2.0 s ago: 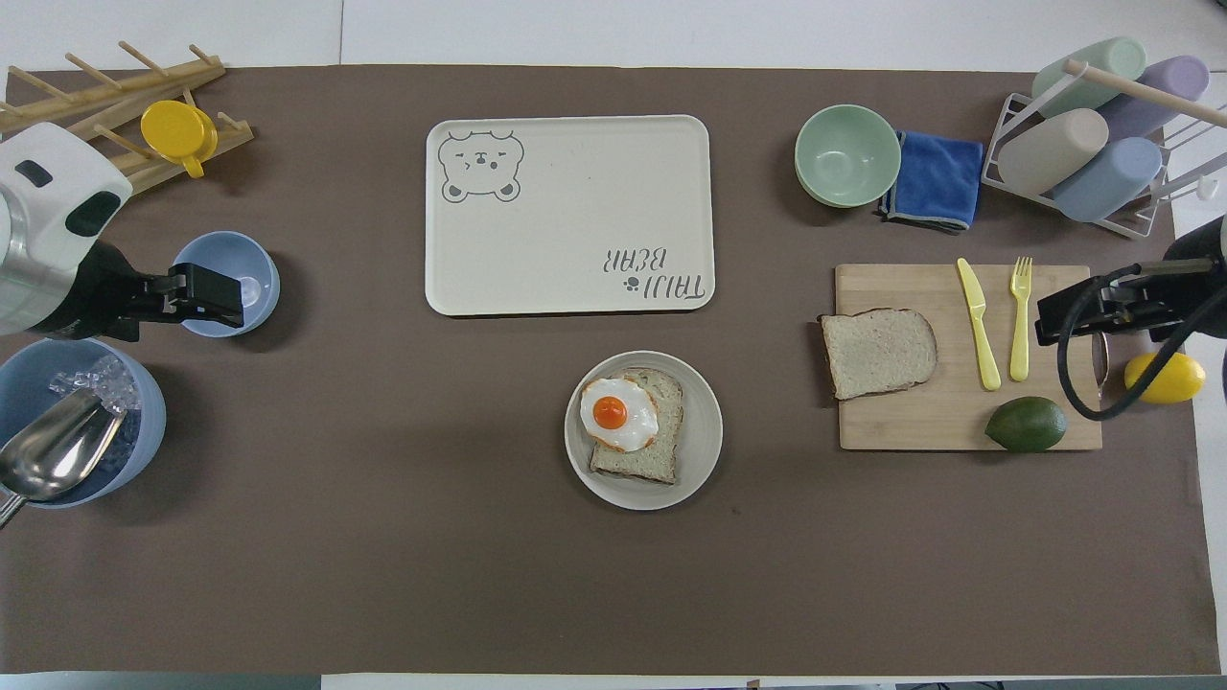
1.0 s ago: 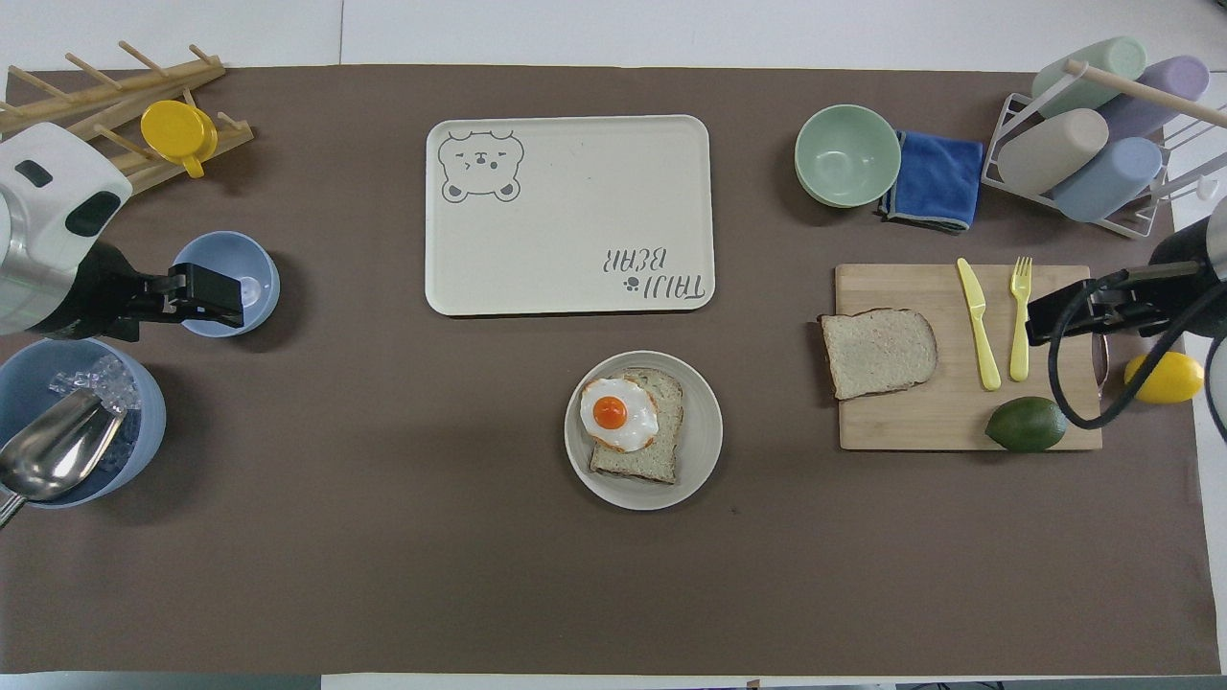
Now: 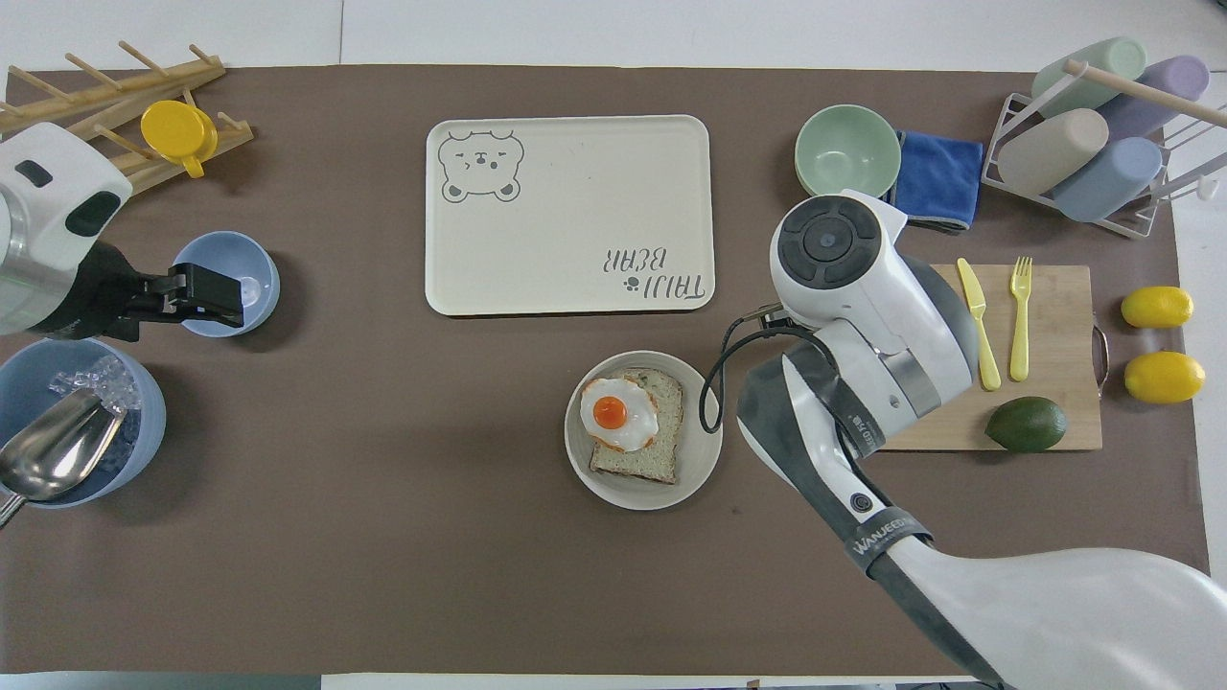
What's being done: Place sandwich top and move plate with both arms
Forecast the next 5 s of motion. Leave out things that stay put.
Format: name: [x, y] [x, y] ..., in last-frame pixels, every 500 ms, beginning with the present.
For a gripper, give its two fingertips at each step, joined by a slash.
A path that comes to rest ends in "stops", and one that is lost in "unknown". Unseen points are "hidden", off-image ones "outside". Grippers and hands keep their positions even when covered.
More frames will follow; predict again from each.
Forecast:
plain bread slice: hidden hidden hidden hidden [878, 353] [770, 382] [675, 427] [646, 427] [640, 427] hidden [640, 427]
robot's left gripper: [231, 313]/[131, 327] [231, 313]/[131, 327] [231, 313]/[131, 328] [231, 314]/[131, 329] [231, 314]/[131, 329] [231, 314]/[131, 329] [231, 314]/[131, 329] [231, 314]/[131, 329] [232, 315]/[133, 330] [239, 315]/[141, 329] [276, 315]/[183, 328]
robot's right gripper: [864, 301]/[791, 323] [853, 317]/[785, 335] [855, 332]/[793, 349] [864, 338]/[816, 354] [842, 348]/[833, 351] [751, 379]/[745, 382] [651, 427]/[645, 430] [621, 425]/[615, 427] [611, 426]/[606, 428] [622, 415]/[575, 425] [760, 344]/[677, 338]

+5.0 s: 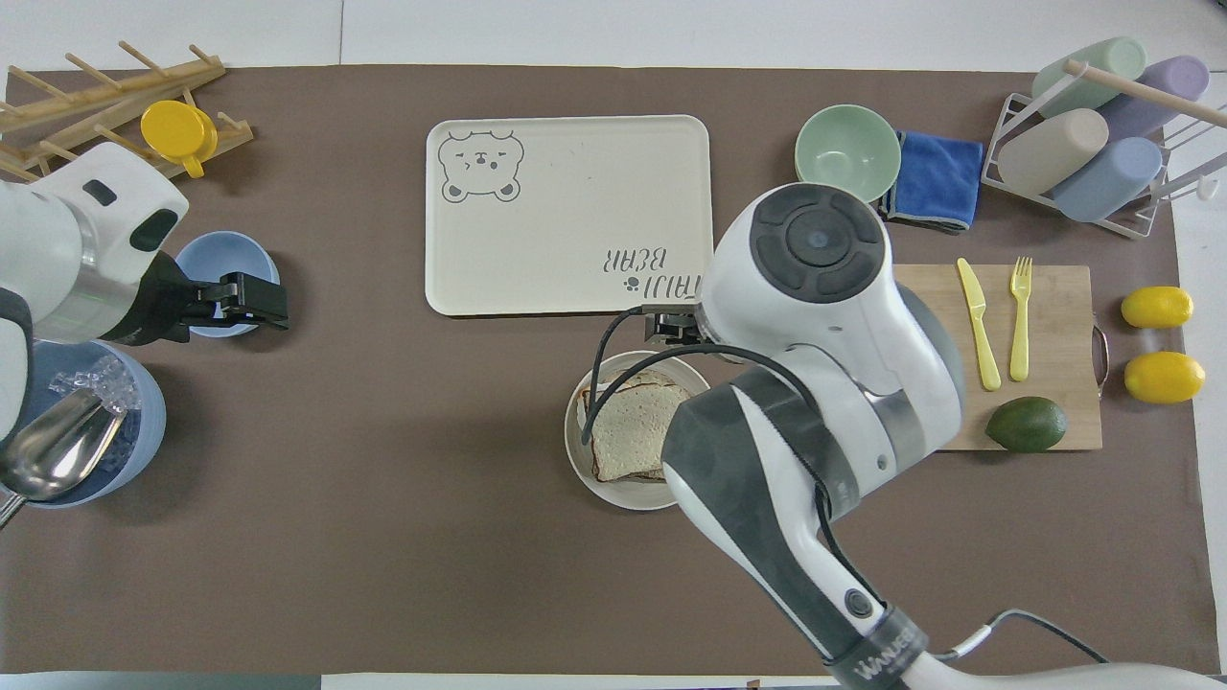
plain bread slice: [640, 427] [640, 427] [640, 427] [640, 427] [640, 427] [644, 426] [646, 426] [646, 426] [645, 426] [643, 422] [637, 401]
round white plate: [642, 429] [642, 429] [642, 429] [642, 429] [642, 429] [646, 426] [646, 426] [646, 426] [645, 426] [643, 423] [633, 403]
egg-topped bread slice: [637, 426] [637, 426] [637, 426] [637, 426] [637, 426] [638, 420] [638, 420] [638, 420] [638, 420] [635, 417] [628, 398]
robot's left gripper: [276, 315]/[183, 328] [455, 348]/[374, 361] [535, 373]/[467, 386] [560, 397]/[503, 404] [569, 411]/[520, 416] [573, 419]/[532, 422] [576, 420]/[535, 425] [574, 426]/[553, 428] [572, 427]/[568, 428] [570, 424]/[566, 424] [562, 409]/[558, 410]
robot's right gripper: [760, 344]/[677, 338] [964, 324]/[864, 320] [1031, 347]/[932, 349] [1048, 371]/[950, 371] [1066, 368]/[967, 369] [1080, 367]/[979, 367] [1149, 333]/[1048, 333] stops

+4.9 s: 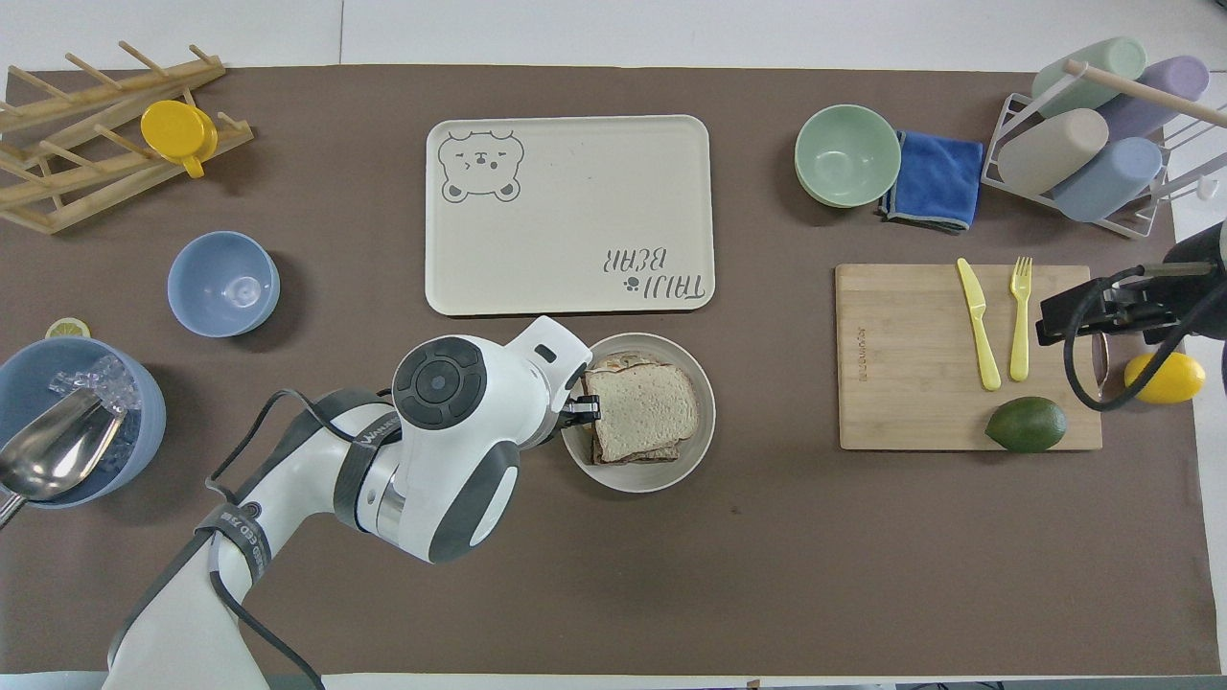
plain bread slice: [640, 410] [630, 374] [594, 289] [573, 215] [569, 186] [574, 198] stops
round white plate: [637, 412] [624, 380] [591, 301] [571, 228] [562, 201] [567, 212] stops
egg-topped bread slice: [631, 406] [620, 376] [589, 297] [569, 228] [564, 199] [567, 211] stops
fried egg: hidden [594, 364] [558, 293] [536, 226] [529, 199] [533, 210] stops
robot's left gripper: [565, 414]/[562, 414] [550, 386]/[547, 387] [512, 315]/[509, 316] [494, 245]/[491, 247] [491, 222]/[489, 223] [498, 235]/[494, 237] [525, 224]/[474, 246] [477, 199]/[412, 224] [372, 209]/[291, 229] [290, 234]/[197, 250] [224, 281]/[120, 295]

